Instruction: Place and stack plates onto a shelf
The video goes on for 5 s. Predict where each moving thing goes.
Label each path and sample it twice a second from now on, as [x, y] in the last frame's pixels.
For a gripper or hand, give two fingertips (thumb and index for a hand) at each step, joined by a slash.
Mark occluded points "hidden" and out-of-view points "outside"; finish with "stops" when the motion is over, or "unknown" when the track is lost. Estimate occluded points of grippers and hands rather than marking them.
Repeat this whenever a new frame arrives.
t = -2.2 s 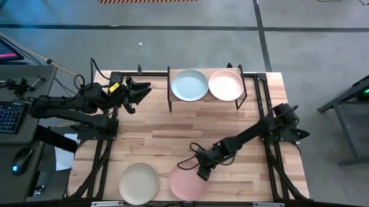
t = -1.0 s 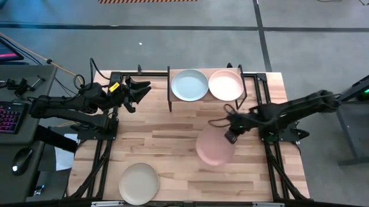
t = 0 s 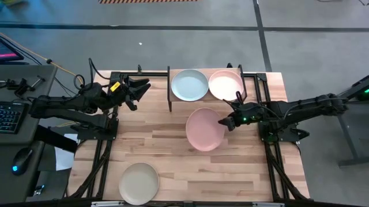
pink plate: [205, 129] [204, 128] [195, 102] [188, 82] [188, 82] [189, 84] [190, 85] stops
pale peach plate: [226, 85] [226, 85] [226, 85] [226, 85] [226, 85] [226, 85] [226, 85] [227, 86] [229, 88] [232, 89] [227, 93]
robot's right gripper: [219, 122]/[219, 122] [218, 121]/[218, 121] [212, 84]/[212, 84] [205, 80]/[205, 80] [203, 77]/[205, 77] [202, 79]/[207, 78] [225, 101]/[230, 98] [222, 104]/[225, 98] [223, 101]/[225, 97] [227, 103]/[227, 103] [220, 107]/[220, 107]

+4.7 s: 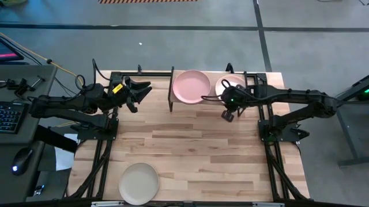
pale peach plate: [232, 90] [226, 97] [223, 106] [220, 112] [217, 116] [214, 121] stops
beige plate: [139, 183] [139, 183] [139, 183] [139, 183] [139, 183] [139, 183] [139, 183] [139, 183] [139, 183] [139, 183] [146, 177]
robot's left gripper: [151, 83]/[152, 87] [151, 82]/[152, 86] [150, 81]/[151, 85] [150, 81]/[151, 85] [150, 81]/[151, 85] [150, 81]/[151, 85] [152, 85]/[152, 89] [146, 149]/[147, 154] [144, 159]/[144, 165] [146, 162]/[145, 168] [149, 162]/[149, 162]
robot's right gripper: [225, 105]/[225, 105] [219, 113]/[219, 113] [218, 124]/[218, 124] [212, 135]/[212, 135] [209, 144]/[210, 144] [208, 132]/[208, 132] [208, 135]/[209, 133] [213, 135]/[216, 129] stops

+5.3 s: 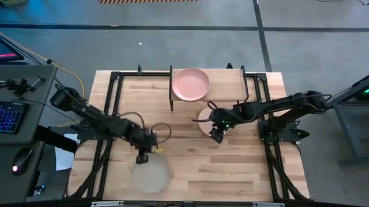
beige plate: [150, 173] [167, 140] [177, 136] [181, 134] [185, 134] [197, 130] [213, 117] [218, 103] [224, 89] [225, 86] [225, 86]
robot's left gripper: [151, 152]/[151, 152] [157, 123]/[157, 123] [165, 121]/[165, 121] [168, 119]/[168, 119] [170, 119]/[170, 120] [166, 110]/[168, 113] [152, 90]/[153, 94] [159, 93]/[160, 98] stops
robot's right gripper: [210, 133]/[213, 127] [193, 130]/[196, 127] [192, 127]/[195, 125] [193, 126]/[196, 125] [197, 126]/[197, 125] [206, 124]/[206, 124] [232, 108]/[232, 108] [244, 88]/[244, 88] [240, 87]/[242, 87] [240, 81]/[246, 81] [250, 86]/[252, 86]

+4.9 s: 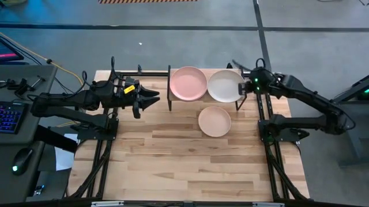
pale peach plate: [214, 121] [214, 121] [214, 121] [214, 121] [214, 121] [214, 121] [214, 121] [214, 121] [214, 121] [215, 125] [216, 130]
beige plate: [225, 86] [225, 86] [223, 85] [223, 84] [222, 84] [222, 76] stops
robot's right gripper: [244, 85]/[248, 84] [248, 87]/[249, 87] [244, 84]/[244, 84] [245, 79]/[245, 79] [241, 89]/[241, 89] [238, 86]/[238, 86] [231, 95]/[231, 95] [233, 133]/[235, 132] [229, 125]/[233, 126] [228, 126]/[231, 127] [230, 128]/[230, 128]

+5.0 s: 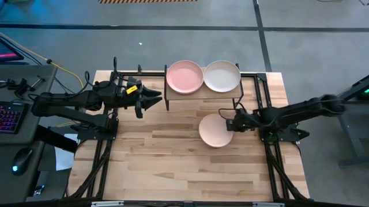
pale peach plate: [216, 130] [212, 132] [225, 75] [222, 72] [221, 75] stops
robot's left gripper: [162, 93]/[162, 97] [162, 93]/[162, 97] [161, 92]/[162, 96] [161, 92]/[162, 96] [161, 92]/[162, 96] [160, 91]/[161, 95] [160, 87]/[161, 91] [160, 96]/[160, 96] [152, 103]/[152, 103] [146, 108]/[146, 108] [148, 110]/[148, 110]
robot's right gripper: [230, 128]/[230, 128] [225, 125]/[225, 125] [244, 75]/[244, 75] [238, 70]/[238, 70] [236, 71]/[238, 71] [237, 73]/[242, 72] [230, 90]/[230, 87] [224, 95]/[223, 95] [217, 100]/[217, 100] [218, 100]/[218, 100] [220, 110]/[220, 110]

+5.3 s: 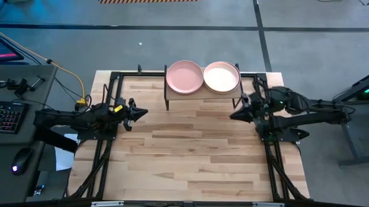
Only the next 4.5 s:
human hand: outside outside outside outside outside outside outside [11, 151]/[20, 147] [14, 152]/[25, 148] [18, 152]/[29, 149]
robot's right gripper: [230, 117]/[230, 117] [233, 123]/[233, 123] [232, 125]/[232, 125] stops

